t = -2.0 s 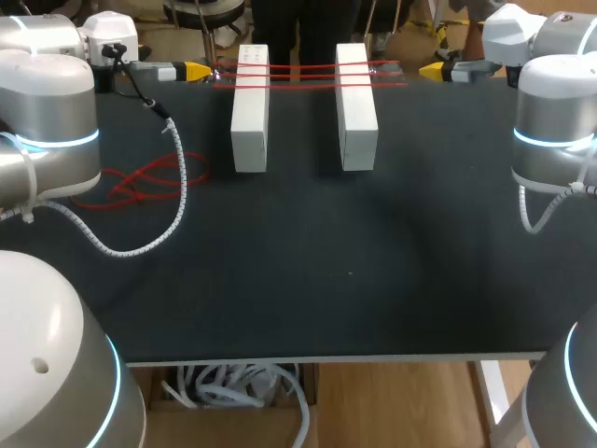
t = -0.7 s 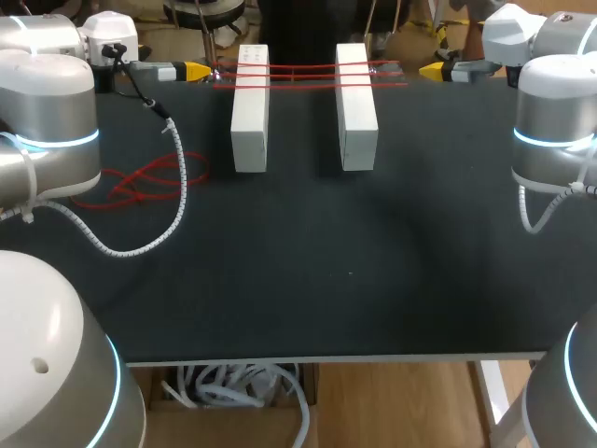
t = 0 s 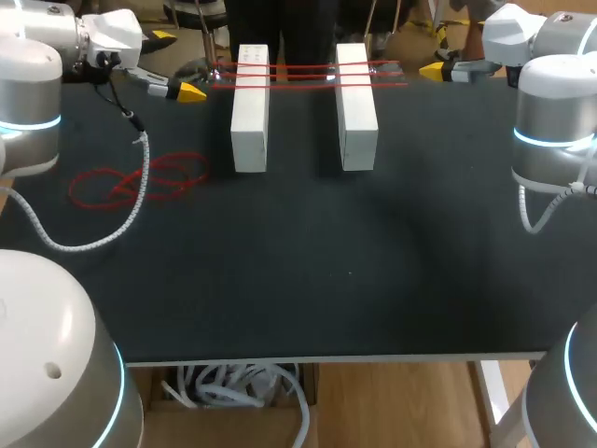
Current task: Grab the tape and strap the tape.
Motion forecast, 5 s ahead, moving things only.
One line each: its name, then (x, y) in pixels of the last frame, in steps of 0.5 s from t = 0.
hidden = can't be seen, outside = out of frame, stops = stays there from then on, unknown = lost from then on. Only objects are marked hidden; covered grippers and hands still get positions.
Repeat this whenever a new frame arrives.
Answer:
red cable tie: (311, 87) (311, 87) (311, 87) (311, 87) (311, 87) (311, 87) (311, 86) (311, 83) (309, 79) (307, 77) (308, 66)
robot's left gripper: (188, 64) (194, 70) (200, 78) (200, 80) (205, 83) (209, 85) (212, 85) (213, 78) (212, 71) (207, 66) (211, 59)

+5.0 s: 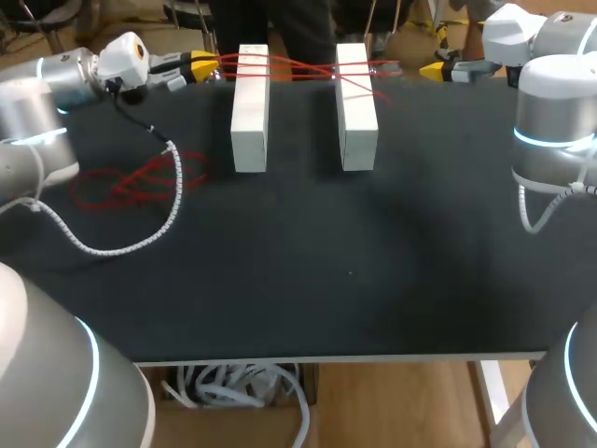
red cable tie: (308, 66) (316, 38) (320, 34) (324, 29) stops
robot's left gripper: (211, 59) (220, 38) (225, 23) stops
robot's right gripper: (453, 47) (453, 47) (453, 47) (453, 47) (461, 23) (469, 28) (482, 37) (474, 60) (466, 70) (456, 68) (442, 61)

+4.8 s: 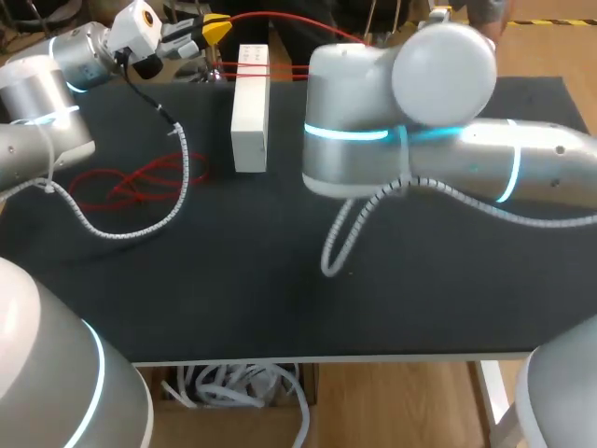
robot's right gripper: (440, 61) (444, 59) (431, 64) (417, 64) (408, 53) (410, 50) (421, 51) (420, 50) (418, 48) stops

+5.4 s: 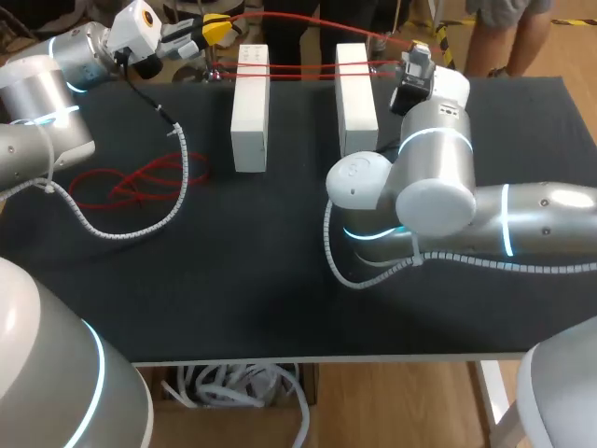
red cable tie: (325, 23) (324, 23) (323, 18) (321, 16) (318, 29) (317, 43) (326, 62) (330, 61) (330, 60) (331, 59) (334, 56)
robot's left gripper: (223, 21) (224, 21) (224, 24) (222, 2) outside outside outside outside stops
robot's right gripper: (416, 48) (419, 42) (418, 41) (418, 41) (418, 41) (418, 41) (418, 41) (418, 41) (418, 41) (419, 36) (419, 19)

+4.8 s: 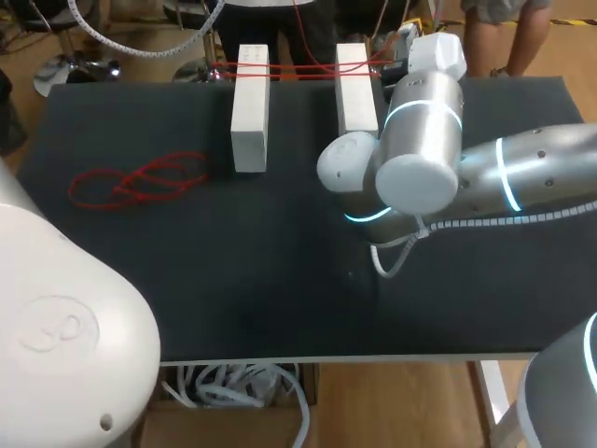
red cable tie: (332, 58) (336, 52) (338, 51) (340, 50) (339, 50) (336, 44) (338, 43) (346, 15) hidden (354, 13) (353, 12)
robot's right gripper: (417, 26) (423, 11) outside outside outside outside outside outside outside outside outside

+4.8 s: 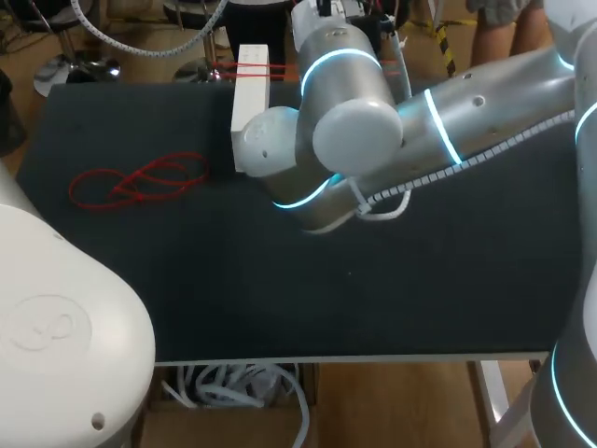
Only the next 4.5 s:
red cable tie: (354, 12) (351, 11) (348, 12) (345, 13) (340, 15) (337, 20) (336, 21) (312, 37) (229, 82) (159, 96)
robot's left gripper: outside outside outside outside outside outside outside (262, 4) (179, 50) (107, 63)
robot's right gripper: outside outside outside outside outside outside outside (332, 3) stops

